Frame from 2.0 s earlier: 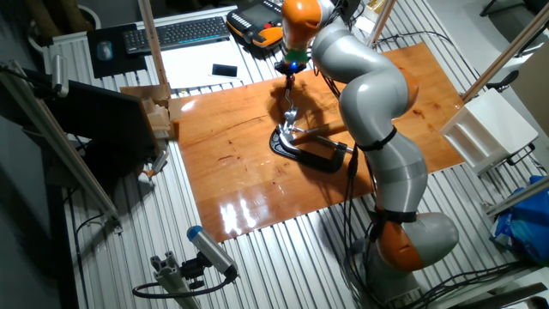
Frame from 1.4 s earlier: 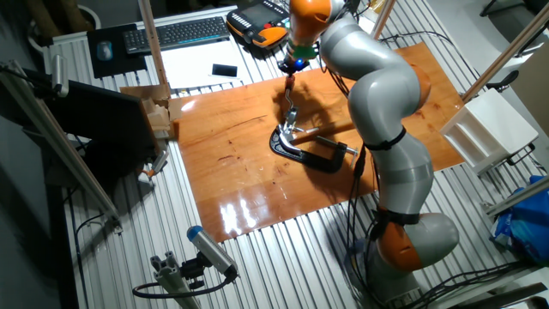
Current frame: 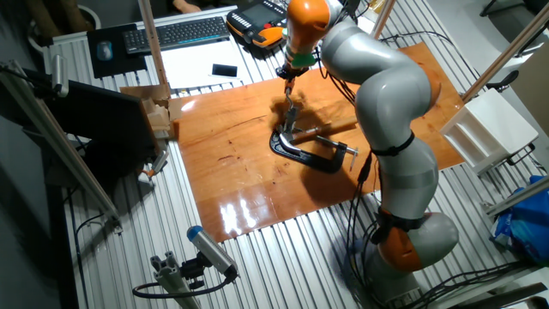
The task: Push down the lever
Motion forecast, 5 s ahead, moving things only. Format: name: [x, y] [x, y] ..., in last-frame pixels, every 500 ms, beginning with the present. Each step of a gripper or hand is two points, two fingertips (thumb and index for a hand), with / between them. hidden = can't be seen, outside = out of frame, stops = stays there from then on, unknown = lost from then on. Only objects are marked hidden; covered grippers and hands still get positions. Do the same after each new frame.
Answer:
human hand: [196, 5]/[200, 10] [196, 5]/[199, 10] [196, 5]/[199, 10] [196, 5]/[200, 10] [196, 4]/[200, 10] [196, 4]/[200, 10] [195, 4]/[198, 10] [195, 3]/[196, 9] [204, 7]/[204, 18] [208, 13]/[206, 25] [198, 18]/[194, 29]
gripper: [287, 81]/[287, 81] [287, 81]/[287, 81] [287, 81]/[287, 81] [287, 82]/[287, 82] [293, 82]/[293, 82] [297, 87]/[297, 87] stops

